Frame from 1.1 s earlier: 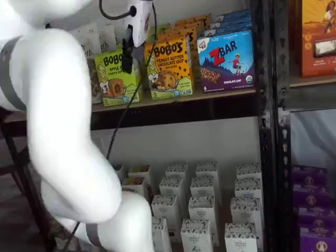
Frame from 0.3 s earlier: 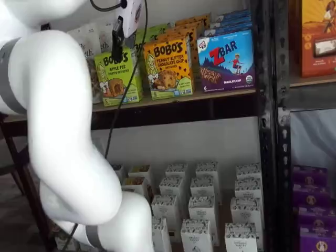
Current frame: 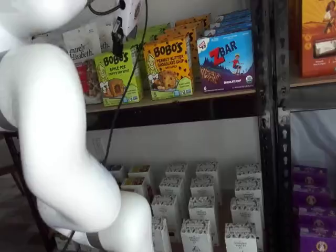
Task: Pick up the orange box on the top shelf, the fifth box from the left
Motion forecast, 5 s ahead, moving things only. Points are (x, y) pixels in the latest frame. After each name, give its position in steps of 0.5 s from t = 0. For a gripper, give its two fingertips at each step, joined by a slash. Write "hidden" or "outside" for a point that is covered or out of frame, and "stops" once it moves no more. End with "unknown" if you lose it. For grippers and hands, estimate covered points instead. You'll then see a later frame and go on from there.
gripper: (119, 55)/(131, 37) (128, 54)/(139, 33) (141, 54)/(151, 32) (153, 61)/(162, 39) (156, 63)/(164, 44) (156, 64)/(164, 48) (155, 65)/(163, 50) (154, 66)/(162, 52) (154, 65)/(161, 53) stops

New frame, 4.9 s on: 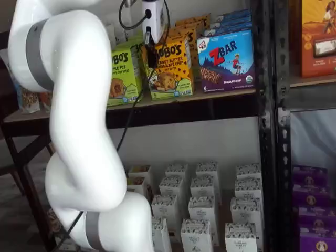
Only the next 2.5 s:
orange Bobo's peanut butter chocolate chip box: (169, 68) (168, 68) (167, 68) (165, 68) (160, 67) (155, 68)
gripper: (154, 65)/(159, 54) (153, 64)/(158, 55) (153, 63)/(156, 56) (152, 62)/(155, 57) (146, 60)/(149, 55) (139, 61)/(143, 55)

